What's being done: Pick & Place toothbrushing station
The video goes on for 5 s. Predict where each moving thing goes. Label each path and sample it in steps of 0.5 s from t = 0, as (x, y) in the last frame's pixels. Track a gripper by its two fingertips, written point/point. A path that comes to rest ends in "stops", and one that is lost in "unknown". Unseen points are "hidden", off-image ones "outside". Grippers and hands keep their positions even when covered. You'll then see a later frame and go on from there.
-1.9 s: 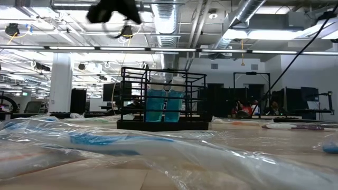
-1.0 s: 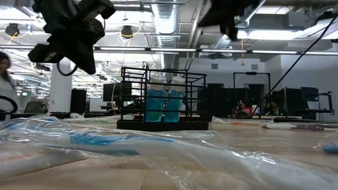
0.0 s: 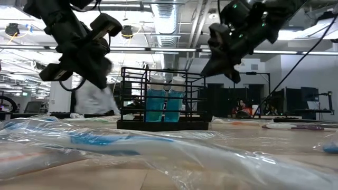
robot's left gripper: (106, 87)/(106, 87) (118, 98)/(118, 98) (122, 102)/(122, 102) (123, 102)/(123, 102) (124, 103)/(124, 103) (120, 104)/(120, 104) (113, 95)/(113, 95) (99, 93)/(99, 93) (88, 103)/(88, 103) (95, 106)/(98, 106) (92, 109)/(98, 110)
robot's right gripper: (200, 77)/(200, 77) (193, 96)/(193, 96) (190, 92)/(190, 92) (192, 90)/(192, 90) (192, 90)/(192, 90) (192, 93)/(192, 93) (200, 69)/(200, 69) (204, 58)/(204, 58) (194, 37)/(194, 37) stops

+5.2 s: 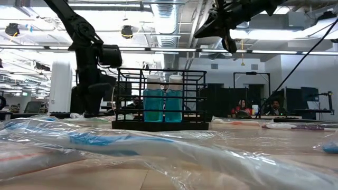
wrapped orange toothbrush: (96, 118) (96, 118) (96, 118) (101, 108) (108, 92) (134, 70) (154, 38) (162, 13) stops
robot's left gripper: (92, 114)/(97, 115) (90, 122)/(96, 123) (94, 122)/(95, 122) (102, 106)/(102, 106) (112, 90)/(112, 90) (134, 72)/(134, 72) (154, 39)/(155, 38) (161, 13)/(161, 12) stops
robot's right gripper: (194, 37)/(194, 37) (194, 36)/(194, 36) (194, 36)/(194, 36) (193, 34)/(193, 34) (190, 26)/(190, 26) (189, 25)/(189, 26) (184, 9)/(186, 19) outside/(184, 9) outside/(185, 9) outside/(174, 8) outside/(167, 10)

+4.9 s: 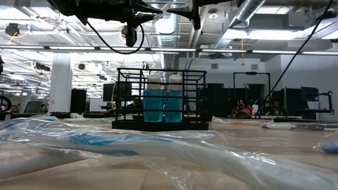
wrapped orange toothbrush: (164, 11) (164, 11) (163, 10) (163, 9) (163, 4) (166, 3) (174, 10) (180, 10) (184, 16) (186, 25) (189, 38)
robot's left gripper: (161, 14)/(161, 13) (161, 14)/(161, 13) (161, 14)/(161, 13) (161, 18)/(161, 11) (158, 14)/outside outside (128, 13)/(128, 13) (132, 18)/(132, 18) (134, 18)/(134, 18) stops
robot's right gripper: outside/(166, 10) outside/(164, 12) outside/(163, 9) (162, 2)/(162, 4) outside outside outside outside outside (177, 8)/(177, 9) (179, 21)/(179, 21)

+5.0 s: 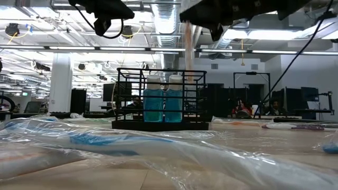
wrapped orange toothbrush: (189, 38) (195, 52) (193, 63) (191, 74) (191, 78) (192, 78) (193, 78) (195, 78) stops
robot's left gripper: (134, 16)/(134, 16) (134, 16)/(134, 16) (134, 16)/(134, 16) (134, 16)/(134, 16) (134, 15)/(134, 15) (134, 15)/(134, 15) (134, 15)/(134, 15) (134, 17)/(134, 17) (135, 21)/(135, 21) (140, 32)/(140, 32) (141, 33)/(141, 33)
robot's right gripper: (179, 21)/(179, 21) (186, 34)/(186, 34) (178, 41)/(178, 41) (179, 56)/(180, 56) (180, 58)/(181, 59) (179, 52)/(182, 64) (189, 46)/(193, 62) (212, 53)/(216, 66) (226, 62)/(231, 71) (230, 79)/(235, 83) (222, 97)/(227, 98)

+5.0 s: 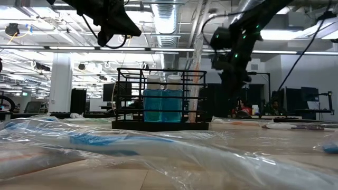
wrapped orange toothbrush: (239, 122) (239, 122) (240, 122) (243, 122) (246, 122) (239, 114) (229, 108) (219, 102) (201, 57) (184, 24) (181, 13)
robot's left gripper: (141, 33)/(141, 33) (141, 34)/(141, 34) (141, 34)/(141, 34) (141, 35)/(141, 35) (141, 34)/(141, 34) (141, 34)/(141, 34) (141, 35)/(141, 35) (141, 35)/(141, 35) (141, 37)/(141, 37) (148, 24)/(149, 19) (148, 24)/(151, 14)
robot's right gripper: (222, 97)/(227, 98) (224, 114)/(228, 114) (221, 121)/(226, 121) (228, 122)/(231, 122) (235, 122)/(235, 122) (227, 107)/(227, 107) (226, 105)/(226, 105) (213, 91)/(213, 91) (198, 47)/(198, 47) (186, 15)/(186, 15) outside

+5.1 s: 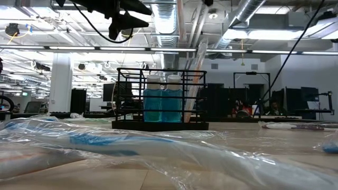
wrapped orange toothbrush: (181, 11) (179, 3) (176, 4) (166, 1) (146, 51) (143, 61) stops
robot's left gripper: (148, 24)/(151, 14) (148, 23)/(151, 13) (151, 6)/outside outside outside outside (159, 4)/outside (156, 17)/(156, 1) stops
robot's right gripper: outside outside outside outside outside outside (180, 1)/(181, 4) (166, 31)/(166, 42) (148, 44)/(149, 53) (140, 45)/(141, 54) (135, 61)/(138, 69)

